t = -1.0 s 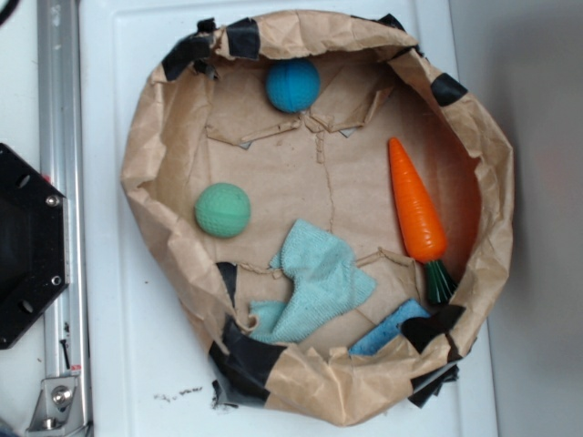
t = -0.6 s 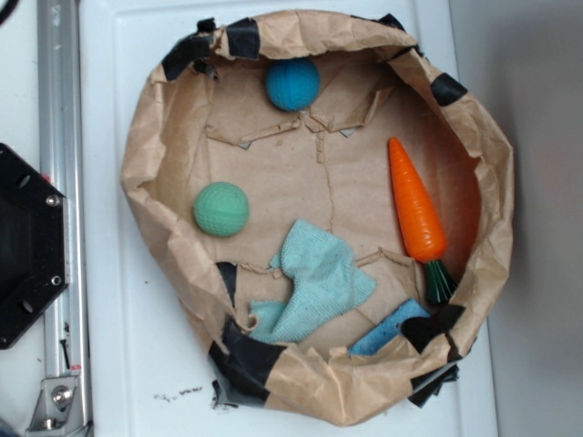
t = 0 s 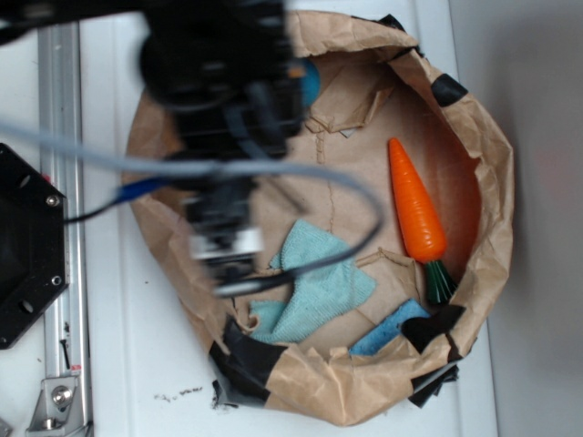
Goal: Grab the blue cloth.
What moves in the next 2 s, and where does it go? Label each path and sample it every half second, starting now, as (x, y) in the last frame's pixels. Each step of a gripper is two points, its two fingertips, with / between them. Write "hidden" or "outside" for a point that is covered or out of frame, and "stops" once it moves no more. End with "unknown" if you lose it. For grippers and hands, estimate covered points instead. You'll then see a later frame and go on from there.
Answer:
black robot gripper: (189, 171)/(271, 166) (256, 219)/(344, 225) (252, 231)/(352, 231) (294, 275)/(368, 275) (312, 288)/(352, 284)

